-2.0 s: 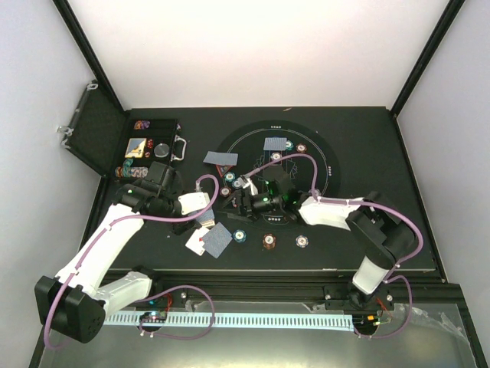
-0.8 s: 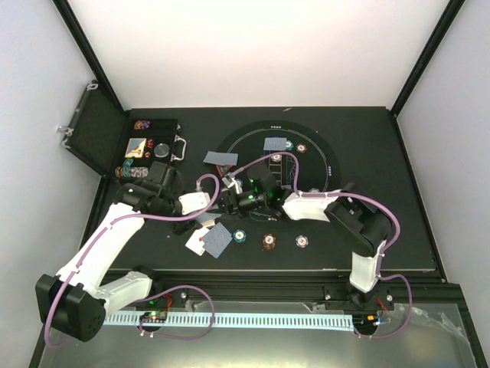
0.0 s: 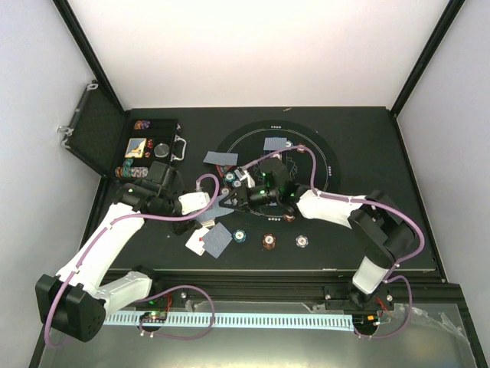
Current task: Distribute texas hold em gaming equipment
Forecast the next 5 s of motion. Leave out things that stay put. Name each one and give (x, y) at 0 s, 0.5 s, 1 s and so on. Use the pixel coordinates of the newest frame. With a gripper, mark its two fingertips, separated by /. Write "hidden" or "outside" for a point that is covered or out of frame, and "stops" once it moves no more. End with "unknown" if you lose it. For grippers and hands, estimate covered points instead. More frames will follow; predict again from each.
blue-backed playing card: (220, 206) (254, 153) (276, 138) (273, 140) (273, 140) (273, 140) (273, 140) (273, 140) (273, 140) (273, 140) hidden
hearts number card: (203, 211) (203, 211) (204, 211) (204, 211) (203, 210) (203, 210) (202, 209) (207, 210) (214, 208) (236, 179) (256, 151)
right gripper: (219, 203)/(220, 206) (254, 151)/(256, 154) (277, 134)/(278, 137) (282, 126)/(288, 136) (237, 184)/(240, 193) (222, 198)/(225, 208) (209, 206)/(212, 217) (209, 207)/(210, 211) (217, 204)/(219, 207) (240, 175)/(241, 178) (256, 155)/(258, 157)

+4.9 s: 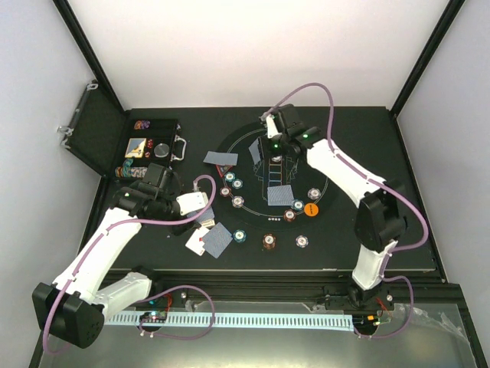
hearts number card: (256, 151) hidden (249, 173) stops
red face card: (201, 211) (201, 211) (201, 211) (200, 212) (200, 213) (200, 213) (200, 212) (200, 212) (201, 212) (208, 212) (218, 205)
right gripper: (259, 148)/(261, 151) (247, 173)/(250, 175) (245, 174)/(249, 178) (248, 164)/(255, 170) (245, 166)/(252, 176) (234, 180)/(238, 192) (221, 192)/(225, 204) (208, 204)/(212, 216) (204, 211)/(206, 215) (210, 207)/(211, 211) (217, 201)/(218, 204)

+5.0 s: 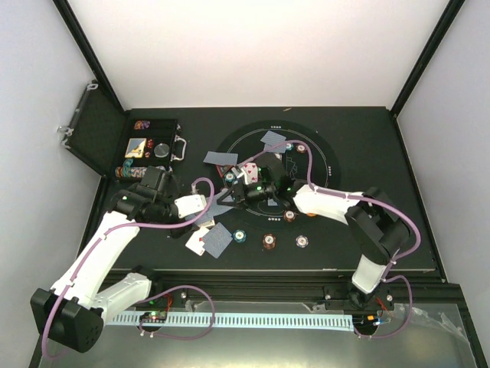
red face card: (219, 204) hidden hidden hidden hidden (262, 171) stops
pair of blue-backed cards: (280, 195) (280, 195) (280, 195) (280, 195) (280, 195) (280, 195) (280, 195) (280, 195) (281, 203) (284, 211) (286, 211)
red-brown poker chip: (289, 215) (289, 215) (289, 215) (289, 215) (289, 215) (289, 215) (289, 215) (289, 215) (289, 215) (292, 223) (296, 231)
right gripper: (217, 201)/(219, 204) (233, 189)/(235, 192) (248, 178)/(251, 181) (257, 173)/(261, 175) (257, 172)/(264, 177) (268, 167)/(274, 178) (267, 170)/(272, 184) (266, 175)/(272, 188) (264, 186)/(270, 201) (265, 192)/(270, 205) (247, 180)/(252, 189)

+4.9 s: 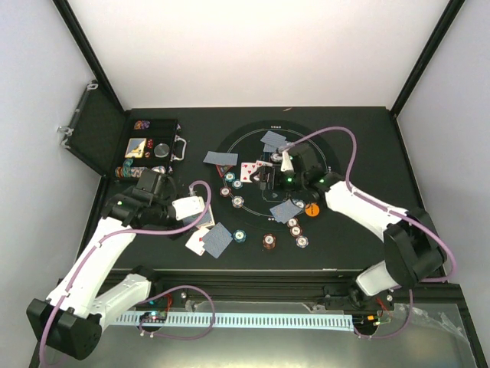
red face card: (198, 215) (198, 214) (199, 213) (202, 213) (211, 211) (222, 208) (241, 185) hidden hidden (269, 179) (269, 179)
right gripper: (250, 176)/(256, 186) (224, 203)/(229, 211) (211, 207)/(216, 217) (206, 209)/(208, 217) (212, 208)/(213, 211) (220, 205)/(222, 208) (242, 182)/(244, 185) (257, 180)/(259, 183) (260, 180)/(265, 184) (254, 167)/(263, 175) (244, 165)/(250, 177)

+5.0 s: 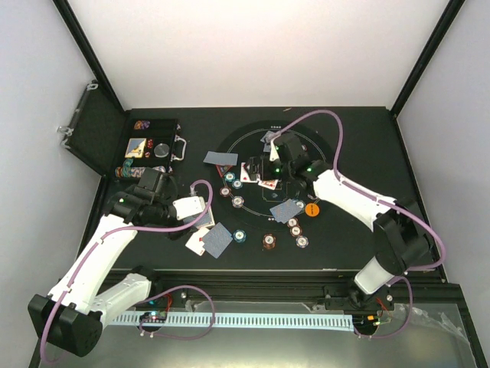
blue-backed playing card: (198, 215) (198, 215) (198, 213) (199, 213) (209, 212) (224, 200) (269, 166) (282, 171) (286, 171) hidden (286, 171)
right gripper: (243, 166)/(249, 177) (214, 195)/(218, 208) (205, 207)/(208, 219) (204, 212)/(205, 216) (211, 206)/(212, 210) (222, 197)/(224, 200) (269, 163)/(271, 166) (283, 168)/(285, 171) (285, 161)/(293, 170) (239, 177)/(243, 188) (214, 197)/(219, 209)

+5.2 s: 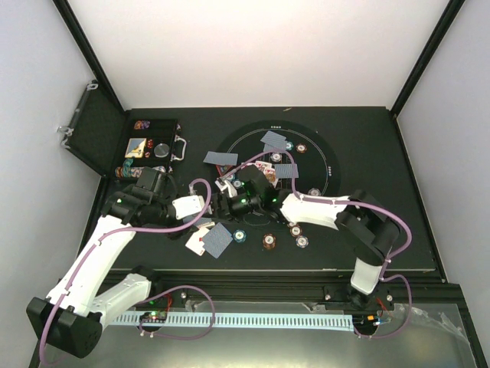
blue-backed card deck: (197, 212) (197, 212) (197, 212) (197, 212) (197, 214) (188, 213) (179, 213) (179, 215) (176, 219) stops
blue-backed playing card: (198, 212) (199, 212) (208, 212) (217, 207) (237, 193) (265, 181) (290, 170) stops
left gripper: (194, 215)/(193, 225) (194, 214)/(193, 225) (194, 214)/(193, 225) (195, 214)/(193, 225) (195, 216)/(193, 227) (187, 213)/(185, 224) (179, 211)/(179, 223) (173, 206)/(180, 219) (168, 195)/(182, 196) (157, 186)/(178, 192) (151, 180)/(179, 187)
right gripper: (203, 207)/(207, 219) (204, 210)/(205, 213) (211, 206)/(213, 209) (222, 200)/(223, 203) (244, 185)/(245, 188) (272, 174)/(274, 177) (298, 162)/(301, 166) (311, 157)/(315, 170) (342, 163)/(336, 181) (350, 180)/(388, 196) (343, 171)/(381, 179)

